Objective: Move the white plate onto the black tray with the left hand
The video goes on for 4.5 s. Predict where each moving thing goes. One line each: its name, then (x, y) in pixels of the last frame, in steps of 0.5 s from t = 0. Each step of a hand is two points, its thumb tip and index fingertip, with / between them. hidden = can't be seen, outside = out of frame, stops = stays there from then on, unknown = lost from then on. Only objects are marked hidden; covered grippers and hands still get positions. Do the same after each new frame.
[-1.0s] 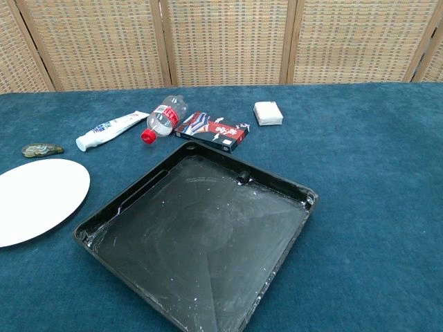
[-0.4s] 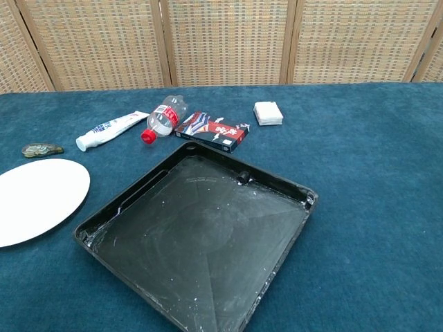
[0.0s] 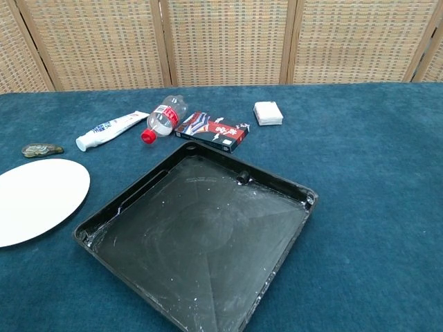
white plate: (24, 203) (24, 203) (24, 200) (19, 178) (30, 132) (118, 133) (200, 189) (206, 205) (202, 209) (203, 210)
left hand: outside (0, 239)/(7, 199) (0, 234)/(7, 209) outside outside (73, 161)/(72, 151) (155, 210)/(162, 197) (144, 211)/(176, 159) (115, 190)/(161, 102) outside

